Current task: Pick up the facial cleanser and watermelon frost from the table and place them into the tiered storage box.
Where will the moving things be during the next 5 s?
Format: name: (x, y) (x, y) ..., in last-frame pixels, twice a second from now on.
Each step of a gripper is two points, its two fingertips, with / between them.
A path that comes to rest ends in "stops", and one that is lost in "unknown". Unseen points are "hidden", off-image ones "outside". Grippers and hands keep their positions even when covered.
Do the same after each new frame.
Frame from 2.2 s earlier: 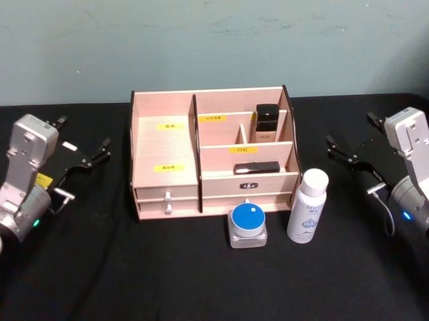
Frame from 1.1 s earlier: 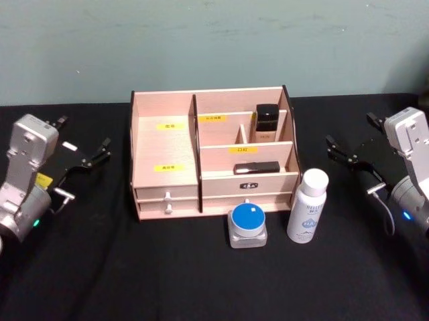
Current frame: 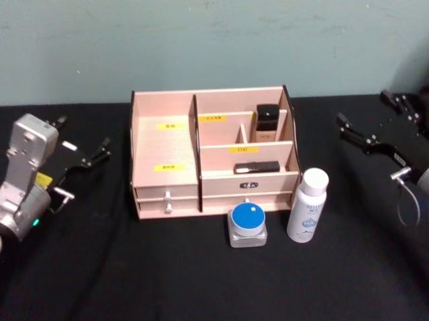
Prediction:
white spray bottle: (308, 206) (308, 206) (308, 206) (308, 206) (308, 206) (308, 206) (308, 206) (308, 206) (309, 206) (309, 205) (306, 186)
robot's right gripper: (342, 118)/(383, 96) (332, 144)/(371, 114) (316, 190)/(351, 157) (313, 215)/(345, 184) (300, 218)/(332, 188) (296, 217)/(327, 188) (294, 210)/(326, 183) (288, 207)/(319, 180) (290, 205)/(317, 182) (294, 201)/(313, 185) (295, 193)/(313, 176)

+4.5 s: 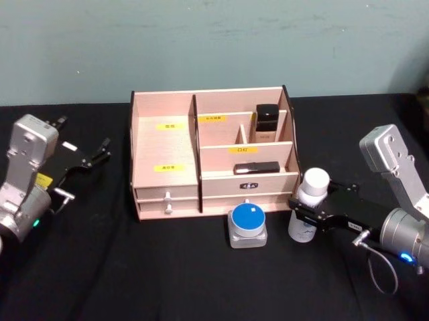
white spray bottle: (309, 205) (306, 186) (303, 166) (280, 144) (257, 122) (238, 105) (233, 108) (229, 119) (223, 125) stops
robot's right gripper: (294, 201)/(313, 185) (295, 193)/(313, 176) (287, 164)/(306, 143) (251, 131)/(269, 108) (229, 112)/(246, 91) (222, 101)/(240, 82) (218, 107)/(235, 88) (216, 118)/(232, 100) (214, 126)/(229, 108) (210, 131)/(234, 105) (213, 126)/(239, 94)

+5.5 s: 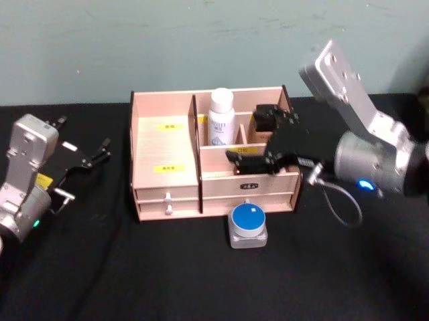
robot's right gripper: (231, 154)/(258, 117) (245, 229)/(273, 191) (260, 248)/(289, 213) (252, 244)/(282, 211) (239, 238)/(268, 206) (238, 237)/(267, 205) (236, 235)/(265, 204) (234, 234)/(263, 203) (234, 234)/(263, 203) (237, 230)/(258, 207) (237, 230)/(258, 207)

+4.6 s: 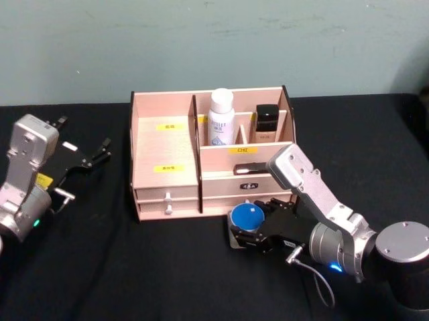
clear jar with blue lid: (247, 226) (247, 226) (240, 224) (203, 208) (180, 190) (176, 173) (171, 160) (169, 154) stops
robot's right gripper: (237, 230)/(258, 207) (237, 230)/(258, 207) (232, 229)/(253, 206) (186, 212)/(207, 184) (173, 197)/(194, 168) (166, 175)/(188, 148) (161, 164)/(183, 139) (159, 154)/(181, 130) (157, 152)/(178, 129) (158, 155)/(180, 132) (155, 156)/(185, 125)

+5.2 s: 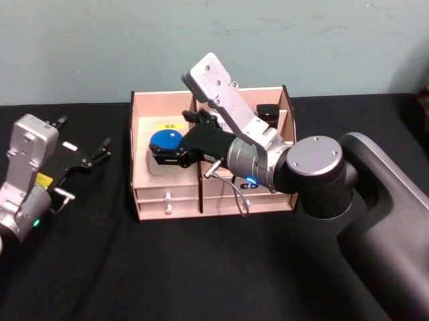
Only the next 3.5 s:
robot's right gripper: (156, 147)/(187, 116) (183, 109)/(219, 73) (270, 87)/(314, 58) (319, 103)/(365, 81) (318, 132)/(360, 112) stops

